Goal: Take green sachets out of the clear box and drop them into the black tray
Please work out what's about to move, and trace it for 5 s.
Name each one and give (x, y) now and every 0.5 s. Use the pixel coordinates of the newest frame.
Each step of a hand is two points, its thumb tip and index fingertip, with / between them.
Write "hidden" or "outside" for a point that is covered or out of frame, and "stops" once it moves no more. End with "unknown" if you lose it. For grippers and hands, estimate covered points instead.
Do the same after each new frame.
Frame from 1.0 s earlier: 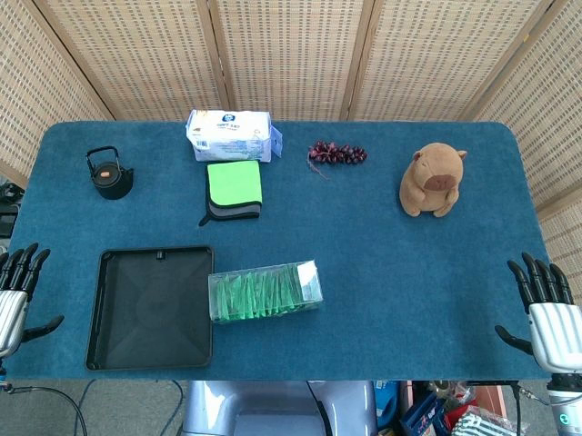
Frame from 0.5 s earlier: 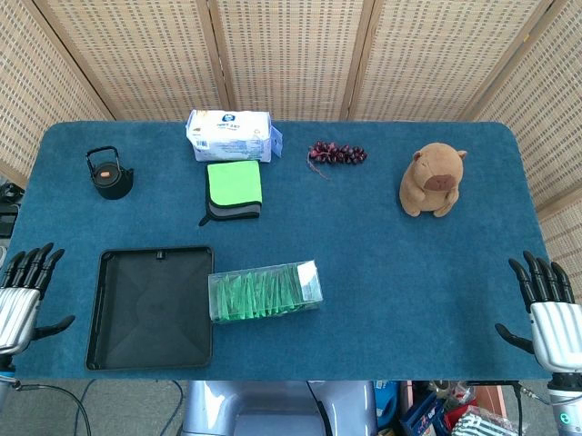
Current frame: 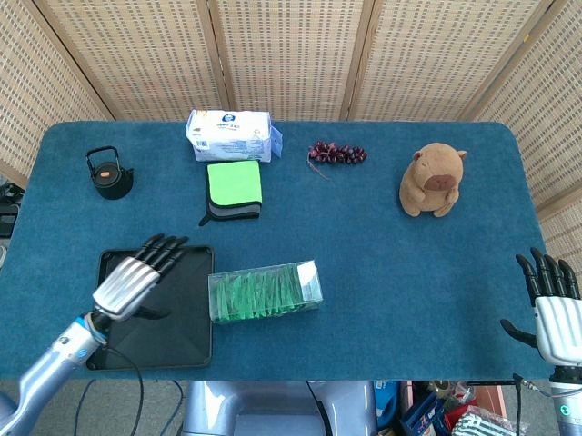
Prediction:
clear box with hinged lid: (265, 292) (265, 292) (266, 290) (266, 284) (267, 278) (268, 273) (268, 268) (269, 260) stops
bunch of green sachets: (268, 292) (268, 292) (269, 291) (269, 285) (269, 279) stops
left robot hand: (170, 312)/(184, 252) (227, 319)/(260, 261) (248, 315)/(277, 257) (246, 302)/(273, 243) (246, 281)/(269, 221) (247, 257)/(267, 198) (241, 240)/(259, 188) (230, 233)/(242, 197) (226, 235)/(236, 206) (242, 264)/(258, 237) (264, 282)/(284, 259)

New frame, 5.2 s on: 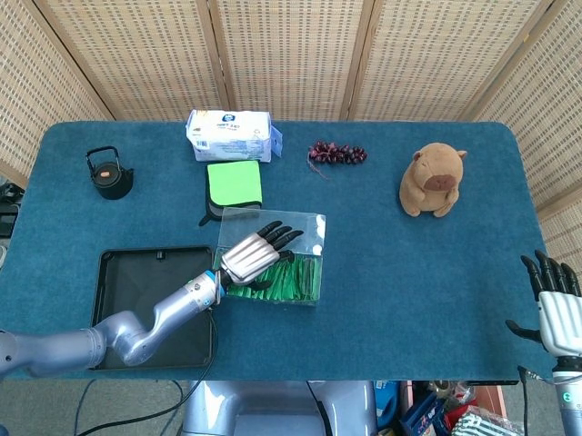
bunch of green sachets: (269, 277) (269, 277) (269, 277) (269, 277) (270, 277) (273, 276) (275, 275) (276, 272) (262, 259) (213, 258) (159, 273)
left robot hand: (271, 283)/(292, 261) (275, 282)/(295, 262) (270, 280)/(284, 265) (265, 276)/(276, 266) (266, 274)/(274, 267) (268, 269)/(273, 265) (270, 265)/(274, 261) (270, 259)/(274, 255) (256, 246)/(260, 241) (203, 245)/(207, 240) (142, 256)/(149, 245)

